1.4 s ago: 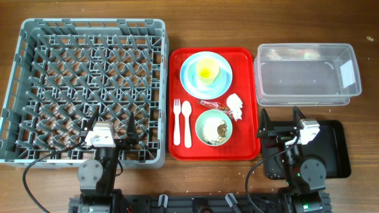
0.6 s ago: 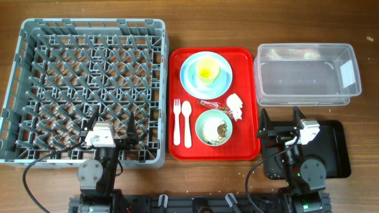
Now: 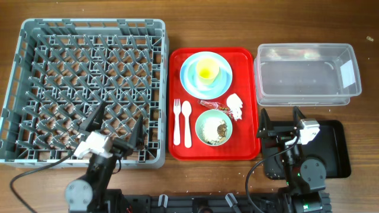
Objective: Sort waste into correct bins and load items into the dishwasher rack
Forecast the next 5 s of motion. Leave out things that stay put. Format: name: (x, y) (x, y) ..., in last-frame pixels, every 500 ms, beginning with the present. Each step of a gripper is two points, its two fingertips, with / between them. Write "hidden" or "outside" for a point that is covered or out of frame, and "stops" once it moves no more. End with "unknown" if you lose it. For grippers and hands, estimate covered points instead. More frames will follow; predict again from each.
green bowl: (214, 128) (214, 128) (214, 128) (214, 128) (214, 128) (214, 128) (218, 128) (222, 130) stops
robot's left gripper: (103, 102)/(138, 112) (144, 79)/(164, 89) (190, 139)/(190, 139) (190, 133)/(192, 133) (187, 123)/(187, 123) (186, 127)/(187, 127) (186, 122)/(188, 121) (188, 125)/(193, 125) (186, 122)/(189, 122) (186, 120)/(192, 120) (188, 117)/(192, 117)

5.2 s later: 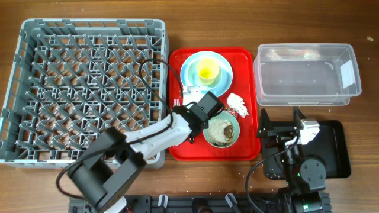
robot's left gripper: (191, 114)/(191, 114) (142, 80)/(142, 80) (149, 84)/(158, 84) (186, 120)/(187, 120) (182, 122)/(185, 122) (178, 118)/(179, 118) (184, 118)/(185, 118) (181, 121)/(187, 120) (184, 120)/(185, 119) (145, 84)/(145, 84) (150, 89)/(153, 89)

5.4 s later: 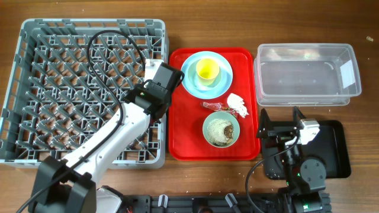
black tray: (306, 150) (306, 150) (306, 150) (306, 150) (306, 150) (303, 157) (302, 147) (305, 144) (303, 144) (301, 142) (301, 140)
robot's left gripper: (149, 88)/(153, 88) (134, 105)/(165, 101) stops
robot's right gripper: (264, 109)/(293, 107) (264, 109)/(293, 107) (262, 111)/(288, 111) (267, 146)/(271, 148) (258, 144)/(264, 147) (262, 135)/(263, 135) (262, 125)/(263, 125) (276, 121)/(276, 121) (263, 121)/(263, 121) (262, 116)/(262, 116) (269, 124)/(270, 125)

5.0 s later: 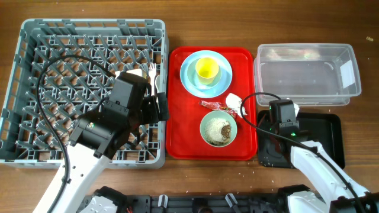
green bowl: (219, 128) (219, 128) (219, 128) (219, 128) (218, 129) (218, 130) (216, 133) (216, 133) (224, 132) (270, 120) (300, 117)
rice and food scraps: (219, 131) (219, 131) (219, 131) (219, 131) (219, 131) (218, 133) (217, 135) hidden (230, 135) hidden hidden
robot's right gripper: (269, 124)/(270, 125) (271, 118)/(271, 118) (267, 113)/(267, 113) (246, 115)/(253, 114) (202, 133)/(208, 130) (199, 142)/(205, 138) (220, 127)/(221, 127) (202, 143)/(211, 140) (202, 143)/(203, 143) (240, 124)/(240, 124) (283, 112)/(283, 112)

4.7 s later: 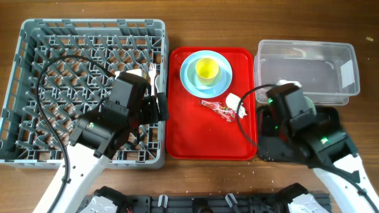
green bowl: (297, 111) (302, 121) (295, 120) (291, 114) (291, 114) (288, 117) (271, 125) (237, 132) (214, 134) (205, 133) (203, 134)
rice and food scraps: hidden (306, 134) (297, 136) (290, 138) stops
robot's right gripper: (274, 114)/(274, 114) (298, 114)/(298, 114) (298, 113)/(298, 113) (298, 112)/(298, 112) (302, 107)/(302, 107) (298, 111)/(298, 112) (261, 126)/(262, 126) (220, 136)/(220, 136) (198, 139)/(198, 139) (192, 136)/(196, 135) (217, 108)/(236, 107)

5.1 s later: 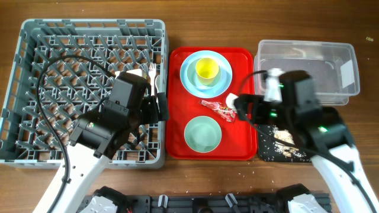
green bowl: (203, 134) (203, 134) (203, 134) (203, 134) (204, 133) (205, 131) (188, 89) (148, 28) (146, 37) (143, 46) (141, 55)
robot's left gripper: (134, 106)/(165, 101) (134, 106)/(165, 101) (149, 101)/(177, 98) (209, 132)/(213, 133) (218, 137)/(224, 139) (219, 137)/(219, 137) (202, 85)/(202, 85) (147, 28)/(147, 28) (142, 43)/(142, 42) (115, 39)/(110, 33) (123, 34)/(118, 26)
robot's right gripper: (235, 102)/(263, 104) (263, 97)/(295, 104) (255, 102)/(285, 108) (251, 91)/(280, 97) stops

